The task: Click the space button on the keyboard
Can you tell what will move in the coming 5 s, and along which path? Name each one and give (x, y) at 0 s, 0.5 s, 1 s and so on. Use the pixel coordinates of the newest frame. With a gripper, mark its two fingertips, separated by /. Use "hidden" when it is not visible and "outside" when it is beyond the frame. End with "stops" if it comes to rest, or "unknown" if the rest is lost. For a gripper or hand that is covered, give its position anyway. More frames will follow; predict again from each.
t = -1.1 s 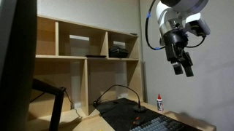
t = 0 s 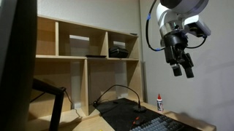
black two-finger gripper: (178, 76)/(190, 78) (171, 93)/(189, 94) (167, 103)/(188, 104) (163, 116)/(185, 119) (162, 125)/(185, 128) (161, 130)/(185, 130) (161, 130)/(186, 130) (161, 130)/(185, 130) (159, 130)/(181, 130) (162, 130)/(177, 130) (171, 130)/(178, 130)

